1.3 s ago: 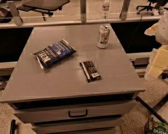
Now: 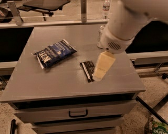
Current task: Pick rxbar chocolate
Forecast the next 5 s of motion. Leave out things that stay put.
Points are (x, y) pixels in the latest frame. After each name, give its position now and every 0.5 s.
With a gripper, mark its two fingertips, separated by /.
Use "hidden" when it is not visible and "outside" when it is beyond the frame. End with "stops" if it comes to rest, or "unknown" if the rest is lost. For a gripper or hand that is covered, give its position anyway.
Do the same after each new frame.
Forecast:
dark chocolate RXBAR: (90, 71) (90, 71) (90, 71) (90, 71) (90, 71) (90, 71) (90, 71) (88, 75) (91, 75) (93, 72) (96, 68)
robot gripper: (96, 79)/(104, 40) (94, 84)/(104, 48) (91, 89)/(103, 56) (88, 88)/(102, 56) (85, 87)/(101, 57) (80, 87)/(97, 58) (74, 86)/(93, 59) (76, 82)/(89, 64) (82, 75)/(88, 69) (85, 72)/(91, 65) (87, 69)/(94, 62)

